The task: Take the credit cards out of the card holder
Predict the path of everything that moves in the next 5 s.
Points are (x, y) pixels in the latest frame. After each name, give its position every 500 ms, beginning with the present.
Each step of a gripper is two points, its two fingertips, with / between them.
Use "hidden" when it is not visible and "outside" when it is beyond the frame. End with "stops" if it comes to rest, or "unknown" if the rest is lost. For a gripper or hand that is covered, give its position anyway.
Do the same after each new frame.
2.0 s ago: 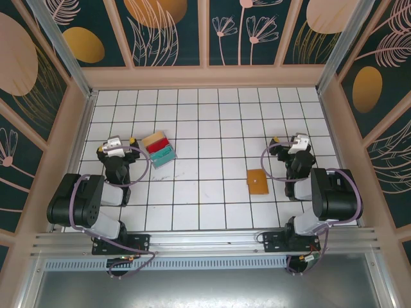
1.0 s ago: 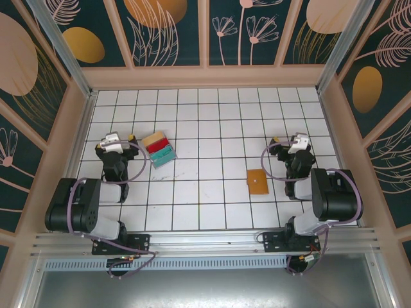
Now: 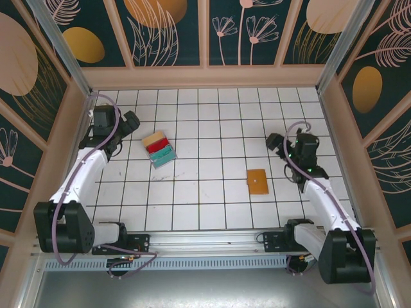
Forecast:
orange card holder: (258, 182) (258, 182) (243, 178) (229, 175) (229, 174) (229, 174) (229, 174) (228, 174) (227, 173) (222, 171) (222, 171)
robot's left gripper: (112, 130)/(131, 117) (118, 138)/(136, 125) (128, 142)/(146, 130) (153, 149)/(167, 143) (194, 154)/(202, 154) (224, 165)/(230, 167) (225, 168)/(232, 171) (226, 168)/(231, 171) (227, 168)/(227, 169) (218, 167)/(219, 167) (221, 168)/(221, 168)
robot's right gripper: (271, 138)/(289, 147) (252, 172)/(270, 182) (232, 174)/(248, 180) (222, 168)/(238, 174) (244, 158)/(261, 166) (249, 162)/(266, 170) (251, 165)/(267, 174) (251, 167)/(267, 176) (247, 168)/(259, 175) (234, 171)/(242, 176) (227, 169)/(231, 172)

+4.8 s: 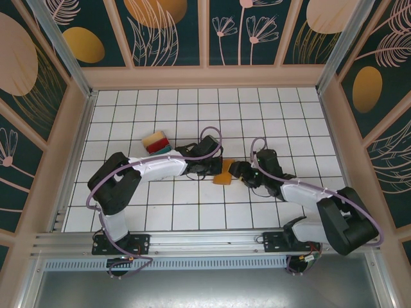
orange card holder: (223, 172) (221, 170) (218, 168) (216, 167) (217, 167) (220, 166) (214, 167) (207, 169) (203, 169) (207, 167) (208, 169)
robot's left gripper: (220, 168)/(221, 168) (218, 166)/(218, 166) (208, 164)/(209, 164) (210, 156)/(211, 156) (211, 157)/(212, 157) (212, 154)/(212, 154) (194, 167)/(196, 166) (192, 170)/(192, 170) (192, 170)/(193, 170) (186, 169)/(200, 166) (183, 166)/(197, 162)
robot's right gripper: (228, 169)/(235, 174) (227, 169)/(228, 169) (227, 168)/(227, 168) (219, 161)/(228, 164) (219, 162)/(227, 165) (225, 163)/(227, 164) (228, 167)/(228, 168) (214, 160)/(214, 160) (214, 163)/(214, 163) (216, 156)/(216, 156) (216, 159)/(216, 159)

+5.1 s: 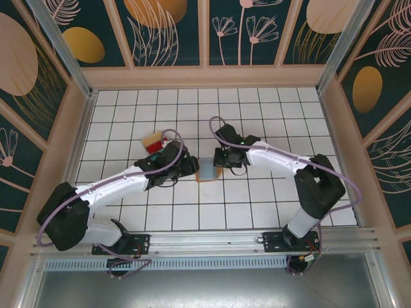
robot's left gripper: (186, 165)/(196, 162) (200, 166)/(207, 163) (200, 169)/(209, 166) (196, 172)/(205, 169) (201, 171)/(209, 169) (202, 171)/(216, 167) (198, 170)/(216, 166) (197, 169)/(201, 169) (196, 172)/(198, 171) stops
robot's right gripper: (219, 161)/(219, 161) (225, 169)/(225, 169) (224, 169)/(224, 169) (224, 169)/(224, 169) (224, 169)/(224, 169) (224, 169)/(224, 169) (225, 166)/(233, 168) (220, 159)/(224, 160) (210, 164)/(213, 165) (209, 167)/(210, 167) (209, 169)/(211, 170)

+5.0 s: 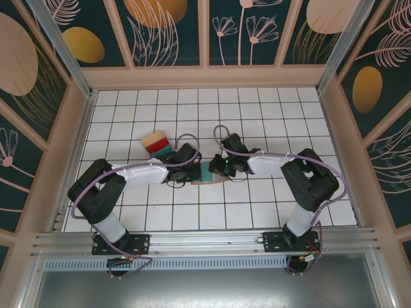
teal credit card: (204, 172) (205, 172) (205, 172) (207, 172) (209, 171) (215, 166) (221, 161) (221, 154) (216, 147) (215, 144) (214, 144)
robot's left gripper: (197, 173)/(198, 173) (197, 174)/(198, 173) (197, 173)/(198, 173) (197, 173)/(198, 173) (197, 173)/(198, 173) (197, 173)/(197, 173) (194, 171)/(203, 169) (199, 149)/(207, 145) (204, 146)/(207, 142) stops
robot's right gripper: (209, 169)/(211, 170) (208, 170)/(210, 171) (210, 170)/(210, 170) (214, 170)/(214, 171) (213, 170)/(214, 170) (221, 167)/(221, 167) (226, 160)/(226, 160) (227, 150)/(227, 150) (223, 145)/(223, 145) (220, 143)/(220, 143) (220, 143)/(220, 143)

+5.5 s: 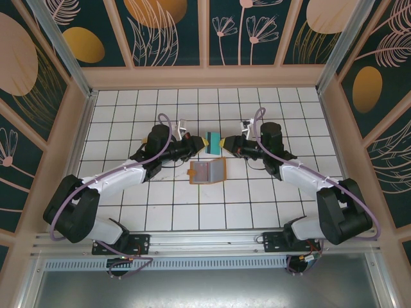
teal credit card: (213, 143) (193, 139) (172, 134) (170, 142) (167, 149) (165, 154) (166, 155) (166, 155) (164, 156) stops
robot's left gripper: (208, 142)/(208, 142) (196, 140)/(196, 140) (169, 134)/(170, 134) (160, 139)/(160, 140) (161, 147)/(161, 147) (159, 150)/(159, 150) (160, 151)/(161, 152) (161, 153)/(161, 153) (157, 148)/(161, 153) (151, 129)/(169, 144) (140, 111)/(165, 115)
robot's right gripper: (219, 143)/(220, 144) (217, 144)/(227, 149) (219, 142)/(231, 145) (221, 142)/(233, 145) (223, 141)/(235, 143) (224, 140)/(236, 143) (224, 140)/(236, 143) (225, 141)/(237, 143) (225, 141)/(237, 144) (224, 142)/(237, 145) (212, 150)/(227, 151)

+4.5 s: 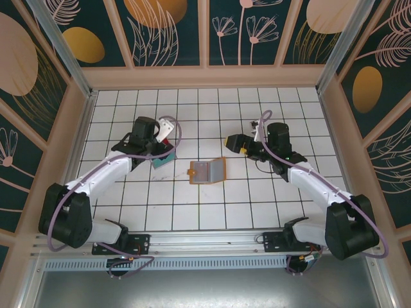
robot's left gripper: (151, 128)/(169, 142) (140, 111)/(165, 115) (159, 137)/(173, 133) (180, 157)/(191, 153) (194, 166)/(203, 163) (199, 170)/(208, 167) (195, 171)/(204, 168) (194, 171)/(204, 168) (199, 171)/(209, 168) (203, 171)/(213, 169) (216, 170)/(224, 168)
robot's right gripper: (224, 142)/(236, 145) (211, 150)/(226, 151) (217, 161)/(223, 161) (223, 167)/(226, 167) (225, 169)/(225, 169) stops

